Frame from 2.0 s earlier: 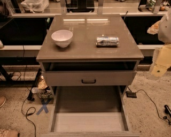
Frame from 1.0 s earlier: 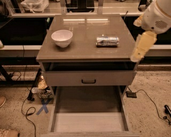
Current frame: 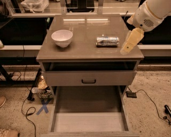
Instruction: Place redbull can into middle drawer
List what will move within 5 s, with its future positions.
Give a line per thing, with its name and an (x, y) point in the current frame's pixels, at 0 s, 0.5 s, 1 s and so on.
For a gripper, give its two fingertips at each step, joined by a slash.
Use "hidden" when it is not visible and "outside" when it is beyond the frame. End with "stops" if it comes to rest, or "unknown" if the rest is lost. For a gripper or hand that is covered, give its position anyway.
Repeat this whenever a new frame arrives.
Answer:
silver and blue Red Bull can: (107, 42) (107, 42) (107, 42) (107, 42) (107, 42) (107, 42) (107, 41) (111, 41) (112, 45) (113, 50) (117, 53)
robot gripper with yellow fingers: (123, 54)/(127, 22) (118, 51)/(121, 24) (114, 48)/(117, 24) (109, 48)/(112, 25) (106, 49)/(110, 28) (105, 48)/(108, 33) (104, 46)/(106, 37) (108, 46)/(109, 37) (109, 50)/(110, 40) (110, 56)/(111, 45) (113, 59)/(114, 48)

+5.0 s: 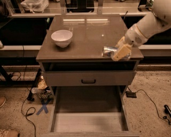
silver and blue Red Bull can: (117, 53) (115, 76) (112, 88) (107, 94) (103, 99) (103, 101) (102, 106) (100, 109) (99, 112) (100, 113) (101, 114)
robot gripper with yellow fingers: (113, 59)/(114, 48) (112, 82)/(113, 71) (109, 94)/(110, 83) (105, 100)/(105, 90) (101, 104)/(101, 95) (100, 106)/(101, 97) (99, 111)/(100, 101) (98, 114)/(98, 104) (97, 117)/(97, 107) (97, 118)/(98, 105) (97, 119)/(99, 104)

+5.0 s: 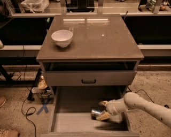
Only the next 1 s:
silver and blue Red Bull can: (101, 114) (101, 117) (101, 117)
robot gripper with yellow fingers: (97, 119)/(99, 104) (104, 123)/(106, 97) (114, 117)/(114, 89)

